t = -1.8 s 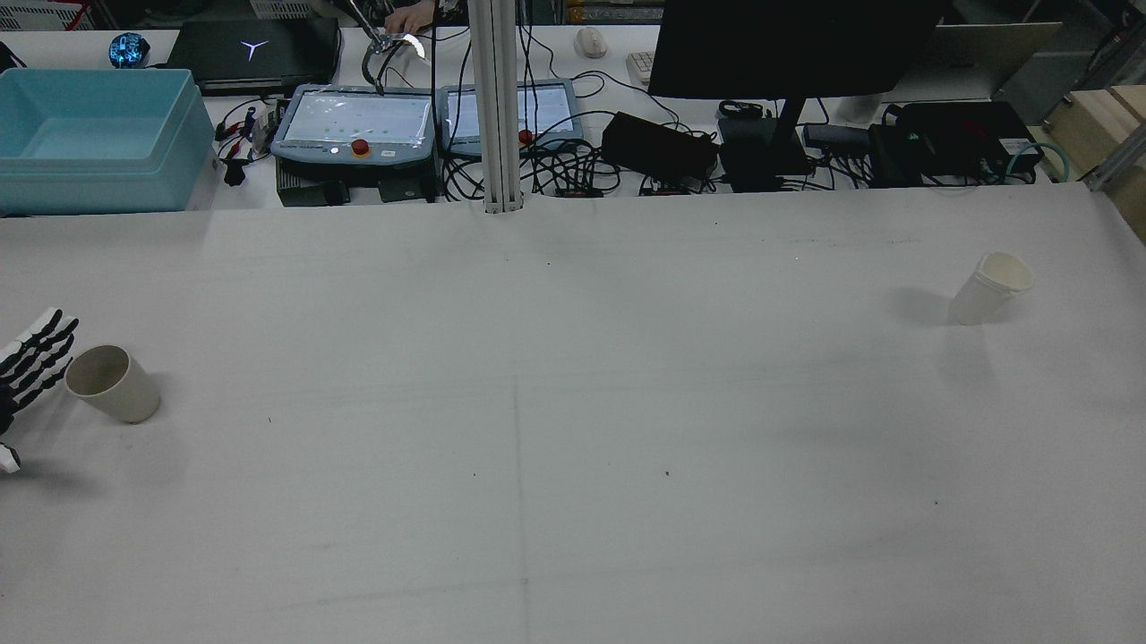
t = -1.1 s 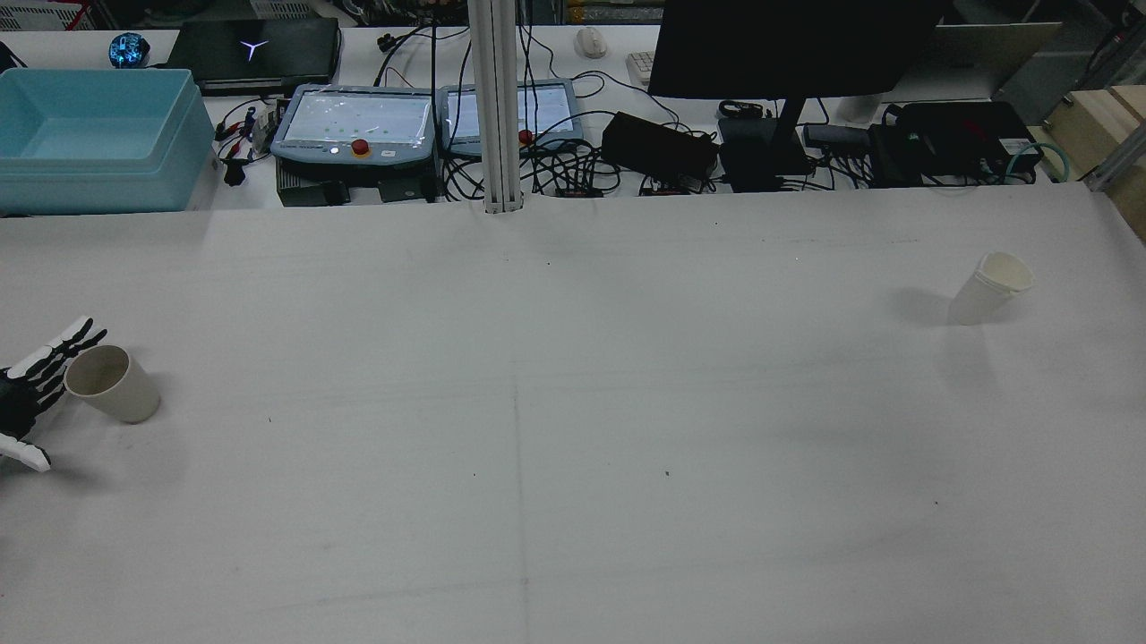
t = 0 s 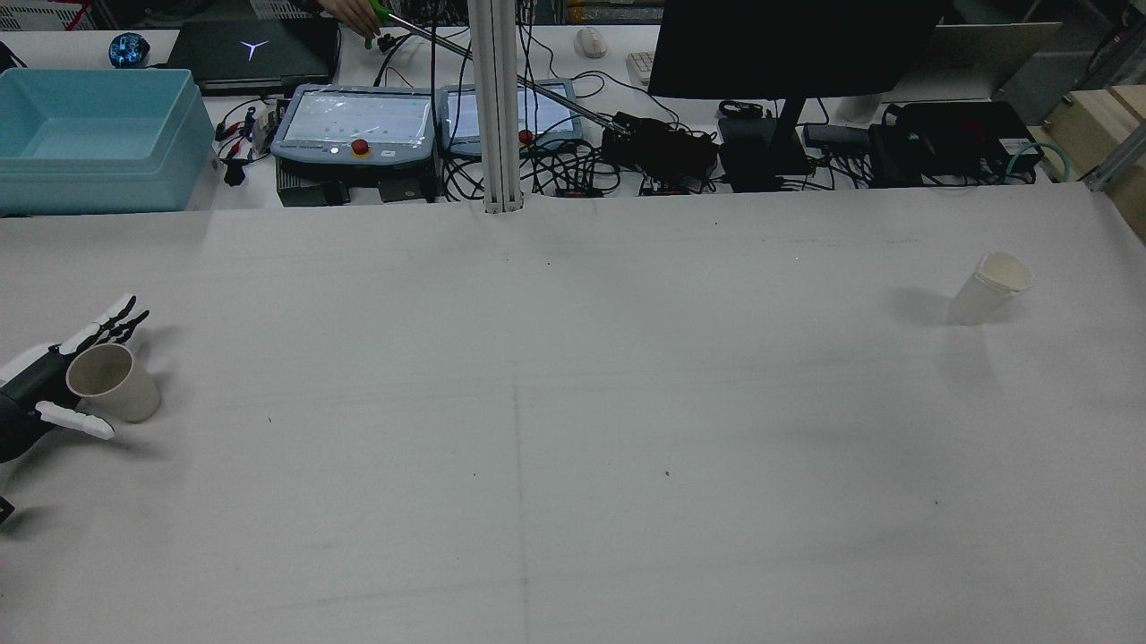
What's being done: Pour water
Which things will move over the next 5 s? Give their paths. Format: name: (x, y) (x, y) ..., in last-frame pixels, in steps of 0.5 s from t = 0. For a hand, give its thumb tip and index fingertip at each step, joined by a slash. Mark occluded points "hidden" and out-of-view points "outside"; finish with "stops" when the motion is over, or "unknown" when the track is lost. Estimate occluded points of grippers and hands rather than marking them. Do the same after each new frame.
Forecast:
beige paper cup: (115, 383) (115, 383) (119, 379) (125, 375) (129, 366) (132, 346) (139, 339) (147, 332) stops
left robot hand: (111, 433)/(134, 295) (122, 436)/(138, 295) (133, 433)/(153, 299) (144, 429)/(170, 303) (156, 412)/(184, 302) (170, 366)/(191, 289) (177, 359)/(200, 282) (184, 352)/(209, 275) stops
right robot hand: outside outside outside outside outside (1140, 304)/(1131, 234) (1100, 315)/(1092, 243) (1060, 327)/(1053, 251) (1024, 331)/(1019, 255) (993, 322)/(994, 247) (961, 318)/(963, 250)
human hand: (380, 18)/(372, 38) (371, 31)/(363, 49) (369, 32)/(361, 50) (368, 31)/(360, 50) (374, 29)/(364, 45) (408, 24)/(389, 28) (479, 29)/(462, 38) (549, 34)/(534, 47) (599, 39)/(585, 53) stops

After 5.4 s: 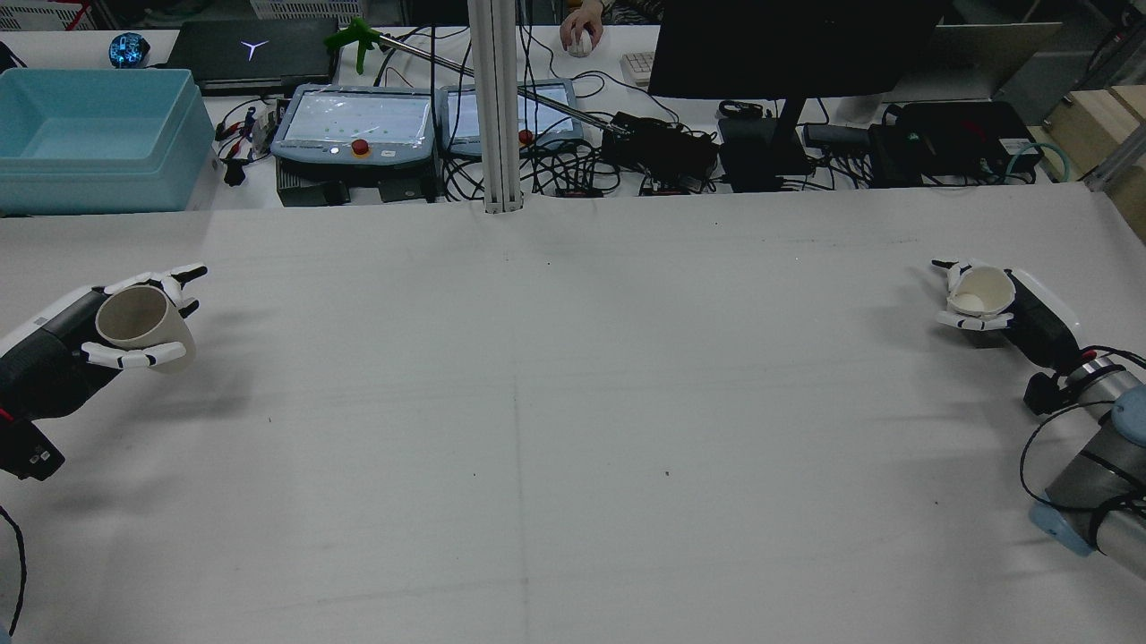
beige paper cup: (145, 327) (148, 326) (230, 317) (345, 320) (456, 335) (513, 336) (529, 328) (487, 339) (186, 321) (88, 346) (28, 379)
white paper cup: (978, 297) (964, 281) (981, 158) (902, 99) (747, 125) (692, 144) (711, 155) (807, 150) (1019, 228) (1050, 239) (1050, 238)
left robot hand: (183, 349)/(206, 268) (186, 346)/(210, 265) (266, 343)/(293, 261) (378, 352)/(406, 272) (486, 369)/(515, 294) (542, 372)/(571, 296) (560, 365)/(589, 287) (516, 372)/(548, 298) (216, 347)/(256, 268) (115, 371)/(155, 288) (49, 402)/(89, 317)
right robot hand: (940, 317)/(933, 263) (931, 299)/(928, 281) (936, 189)/(932, 168) (865, 141)/(852, 98) (739, 172)/(709, 93) (698, 193)/(664, 93) (718, 207)/(687, 95) (788, 199)/(777, 100) (975, 254)/(969, 227) (1008, 262)/(1000, 224) (1015, 261)/(1003, 197)

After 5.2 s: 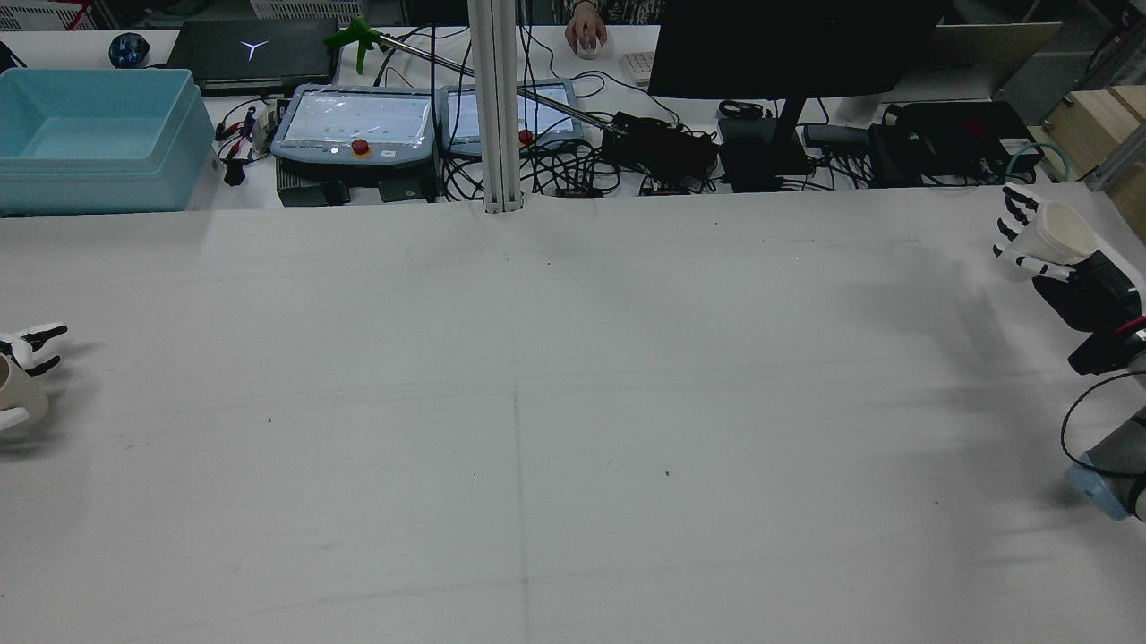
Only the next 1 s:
white paper cup: (1049, 238) (1029, 215) (920, 234)
left robot hand: (27, 413)/(66, 327) (0, 412)/(30, 321) (0, 417)/(23, 324)
right robot hand: (1017, 261)/(1005, 188) (1049, 206)/(1058, 121) (1064, 209)/(1060, 115)
human hand: (603, 41)/(593, 50) outside (408, 14)/(392, 16)

